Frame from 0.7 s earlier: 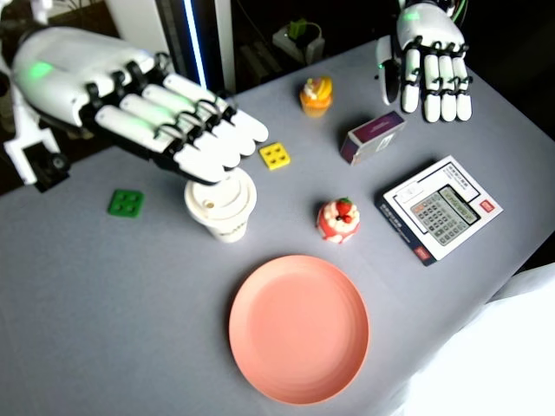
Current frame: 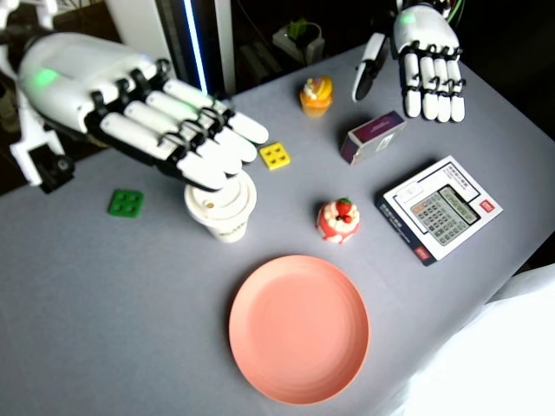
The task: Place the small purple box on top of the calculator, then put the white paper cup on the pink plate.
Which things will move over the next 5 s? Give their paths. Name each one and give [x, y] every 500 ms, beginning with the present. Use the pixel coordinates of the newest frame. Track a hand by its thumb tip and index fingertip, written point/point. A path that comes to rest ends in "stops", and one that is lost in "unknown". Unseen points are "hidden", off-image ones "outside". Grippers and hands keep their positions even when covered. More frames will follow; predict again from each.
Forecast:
small purple box: [373, 138] [373, 138] [378, 140] [405, 152] [432, 163] [443, 179] [443, 187] stops
left robot hand: [227, 130]/[265, 137] [229, 135]/[264, 141] [231, 139]/[263, 144] [233, 141]/[264, 147] [234, 143]/[266, 150] [236, 147]/[267, 154] [234, 150]/[265, 157] [236, 151]/[268, 153] [236, 165]/[273, 176] [235, 181]/[279, 206] [236, 187]/[277, 215]
right robot hand: [356, 99]/[414, 114] [360, 114]/[396, 138] [367, 129]/[389, 157] [392, 144]/[426, 162] [417, 159]/[462, 166] [429, 174]/[474, 183] [412, 173]/[486, 202] [406, 134]/[496, 146] [407, 121]/[491, 124] [409, 116]/[484, 115] [409, 114]/[481, 111]

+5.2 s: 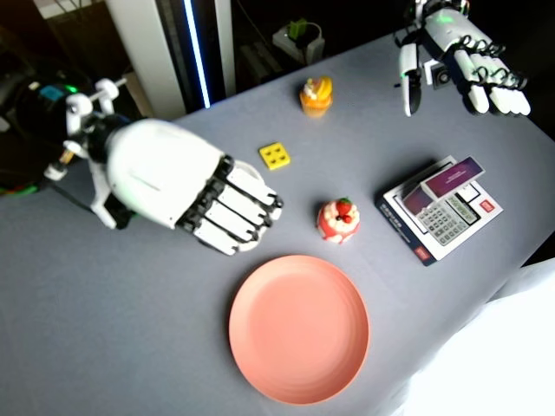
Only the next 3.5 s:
white paper cup: [230, 201] [290, 250] [292, 293] [295, 297] [298, 302] stops
left robot hand: [236, 187]/[275, 213] [296, 235]/[365, 280] [296, 264]/[342, 328] [300, 254]/[357, 327] [305, 243]/[372, 325] [302, 208]/[386, 269] [295, 127]/[357, 146] [236, 80]/[258, 45]
right robot hand: [409, 114]/[481, 110] [400, 114]/[467, 114] [400, 111]/[468, 108] [402, 111]/[471, 108] [405, 111]/[473, 107] [402, 107]/[471, 102] [413, 93]/[487, 85] [425, 75]/[513, 60]

